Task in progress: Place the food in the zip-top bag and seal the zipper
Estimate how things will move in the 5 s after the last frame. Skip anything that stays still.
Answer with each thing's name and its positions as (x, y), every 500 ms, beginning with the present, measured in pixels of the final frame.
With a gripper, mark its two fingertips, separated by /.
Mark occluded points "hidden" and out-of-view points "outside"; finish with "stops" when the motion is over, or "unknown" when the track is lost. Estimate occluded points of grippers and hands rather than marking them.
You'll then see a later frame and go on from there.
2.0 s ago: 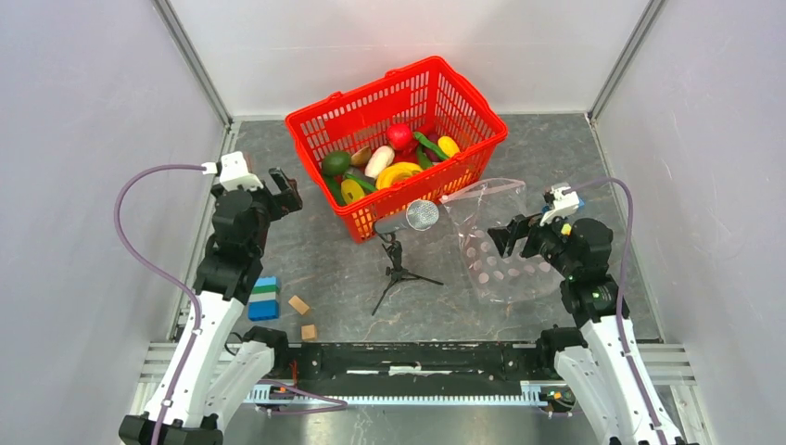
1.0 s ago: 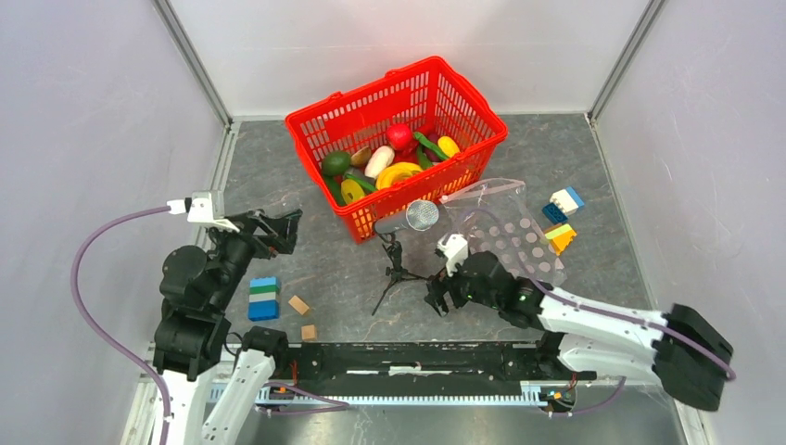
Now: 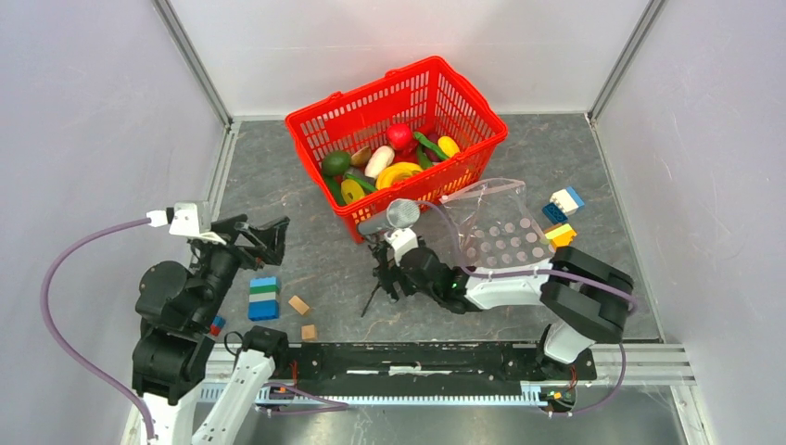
microphone on black tripod: (392, 251) (365, 265) (361, 265) (360, 264) (351, 264) (313, 259) stops
oblong wooden block: (298, 304) (298, 304) (298, 304) (298, 304) (297, 303) (290, 296) stops
robot's left gripper: (248, 213)/(286, 214) (223, 215)/(264, 208) (238, 229)/(276, 225) (255, 246)/(291, 249) (268, 254)/(302, 259) (255, 253)/(290, 258) (267, 257)/(298, 273) (299, 264)/(324, 284) (295, 262)/(322, 273) (281, 262)/(310, 260) (208, 205)/(258, 224)
robot's right gripper: (384, 282)/(410, 262) (362, 289)/(387, 267) (363, 291)/(388, 268) (382, 286)/(409, 266) (357, 300)/(379, 276) (310, 294)/(332, 271) (326, 306)/(346, 280) (382, 317)/(402, 292) (403, 300)/(428, 277) (412, 290)/(440, 269) (418, 284)/(446, 264)

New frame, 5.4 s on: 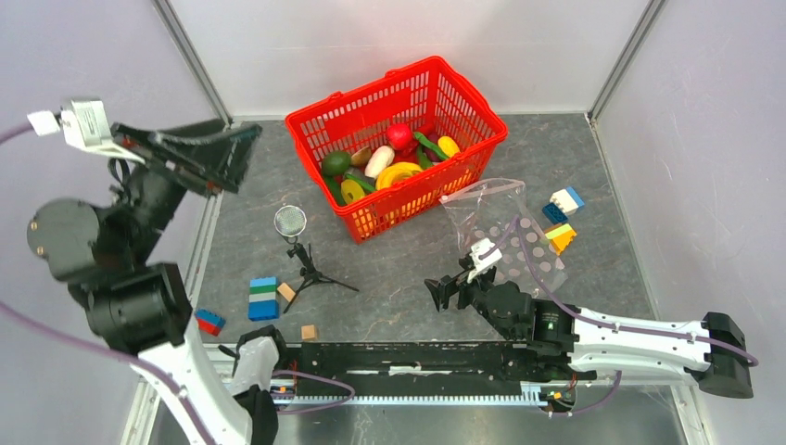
microphone on black tripod: (308, 256) (308, 256) (308, 256) (308, 256) (308, 256) (302, 254) (294, 251) (300, 252) (309, 253) (297, 251) (274, 246)
robot's left gripper: (222, 118)/(256, 123) (209, 61)/(237, 47) (309, 69)/(346, 62) (418, 200)/(453, 231) (404, 275)/(436, 299) (363, 288)/(396, 299) (328, 288)/(362, 290) (347, 284)/(380, 288) (384, 285)/(416, 293) (365, 279)/(397, 282) (337, 268)/(369, 263)
robot's right gripper: (427, 278)/(458, 260) (429, 278)/(460, 261) (428, 278)/(459, 260) (459, 263)/(494, 260) (488, 265)/(521, 268) (467, 272)/(502, 268) (460, 272)/(494, 266) stops

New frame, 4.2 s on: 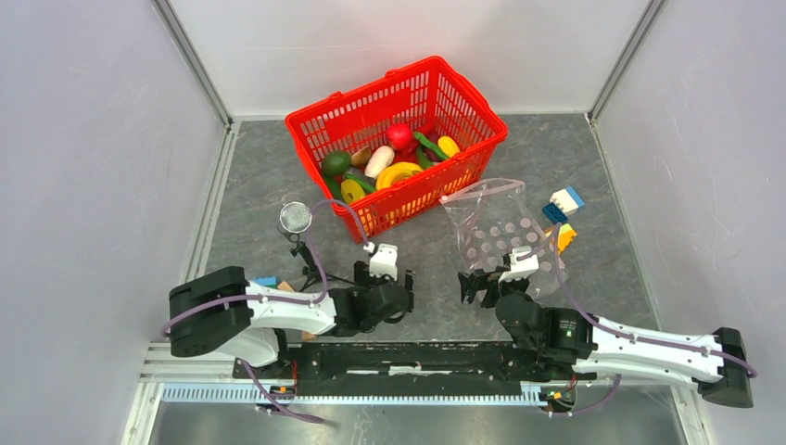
microphone on black tripod: (309, 253) (286, 248) (263, 243) (266, 249) (279, 259) (279, 259) (275, 260) (266, 261) (265, 261) (262, 262) (256, 266)
blue, green and grey brick stack: (263, 299) (259, 296) (255, 293) (254, 293) (253, 293) (253, 293) (249, 290) (242, 286) stops
oblong wooden block: (286, 291) (283, 288) (281, 285) (280, 284) (280, 284) (280, 284) (277, 284) (270, 283) stops
robot's left gripper: (378, 280)/(411, 286) (350, 273)/(382, 271) (328, 265)/(359, 257) (331, 266)/(361, 258) (352, 277)/(384, 278) (354, 296)/(388, 298) (333, 299)/(367, 295) (322, 299)/(355, 290) (335, 291)/(369, 287) (312, 282)/(343, 271) (308, 278)/(337, 263)
robot's right gripper: (461, 272)/(495, 267) (460, 273)/(494, 267) (458, 274)/(491, 268) (458, 274)/(491, 267) (458, 274)/(491, 267) (457, 274)/(491, 268) (457, 275)/(490, 268) (457, 275)/(491, 268) (456, 273)/(489, 263) (445, 281)/(478, 269) (444, 279)/(477, 267)

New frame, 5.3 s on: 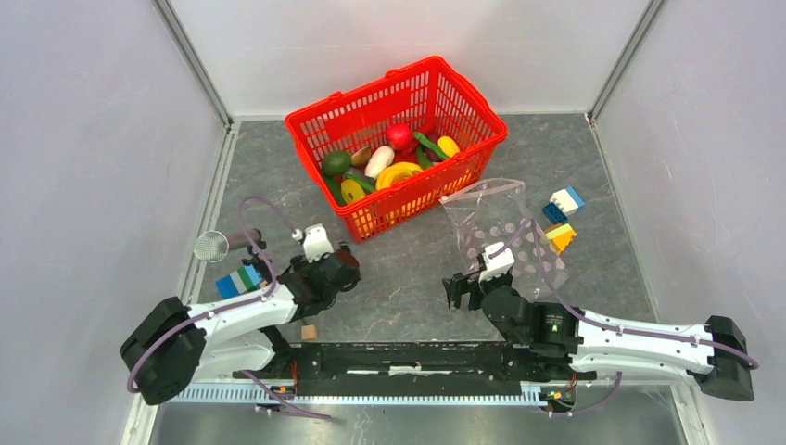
robot's left gripper: (318, 273)/(349, 263) (353, 258)/(387, 257) (402, 205)/(440, 220) (377, 171)/(413, 181) (378, 182)/(409, 193) (403, 195)/(428, 211) (395, 196)/(422, 214) (380, 180)/(408, 202) (317, 184)/(353, 203) (297, 186)/(335, 204) (287, 189)/(325, 206)
robot's right gripper: (445, 278)/(478, 266) (452, 276)/(485, 265) (468, 265)/(504, 259) (468, 259)/(506, 253) (461, 258)/(498, 251) (470, 253)/(508, 249) (470, 255)/(508, 250) (392, 292)/(415, 265) (343, 337)/(359, 303) (292, 325)/(309, 292) (282, 300)/(301, 272)

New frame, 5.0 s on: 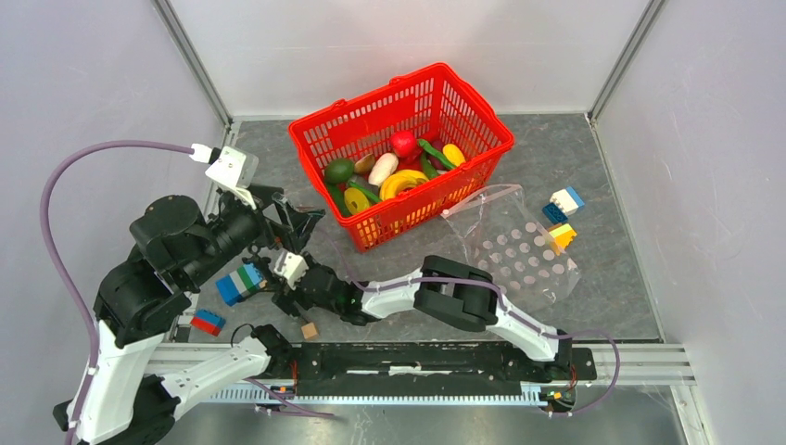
microphone on black tripod: (249, 264) (247, 246) (245, 229) (243, 220) stops
blue, green and grey brick stack: (241, 284) (233, 271) (227, 261) hidden (226, 250) stops
oblong wooden block: (260, 284) (256, 269) (253, 255) (254, 248) (254, 247) (254, 247) hidden hidden hidden hidden hidden
robot's left gripper: (287, 189)/(325, 207) (286, 191)/(324, 210) (287, 192)/(325, 210) (298, 194)/(334, 213) (293, 185)/(330, 203) (321, 174)/(357, 192) (362, 203)/(394, 218) (388, 218)/(418, 233) (387, 211)/(416, 228) (373, 210)/(403, 227) (370, 212)/(399, 230)
robot's right gripper: (281, 297)/(299, 269) (272, 271)/(293, 247) (264, 252)/(284, 229) (270, 254)/(287, 229) (277, 289)/(289, 254) (372, 330)/(386, 292) (438, 267)/(465, 257) (499, 264)/(528, 267) (491, 229)/(517, 233) (481, 221)/(499, 221) (493, 229)/(493, 229)

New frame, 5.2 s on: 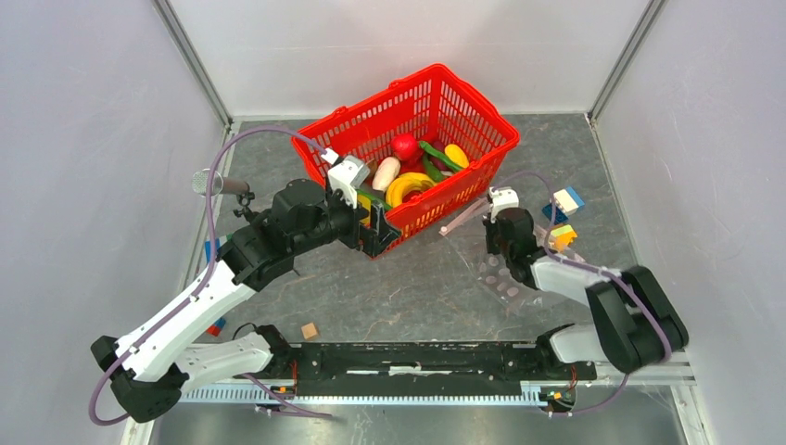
clear dotted zip-top bag: (512, 252) (494, 264) (494, 264) (495, 263) (496, 262) (498, 261) (499, 261) (500, 268) (504, 274) stops
robot's left gripper: (371, 213)/(400, 232) (393, 221)/(414, 245) (405, 228)/(425, 252) (399, 227)/(420, 251) (400, 228)/(421, 252) (397, 231)/(418, 255) (378, 222)/(402, 245) stops
robot's right gripper: (492, 232)/(492, 232) (477, 236)/(477, 236) (467, 252)/(494, 239) (461, 257)/(484, 240) (469, 252)/(469, 252) (439, 270)/(455, 253) (421, 269)/(438, 276) (422, 253)/(428, 272) (440, 256)/(445, 264) (443, 247)/(475, 245) (467, 227)/(498, 235)

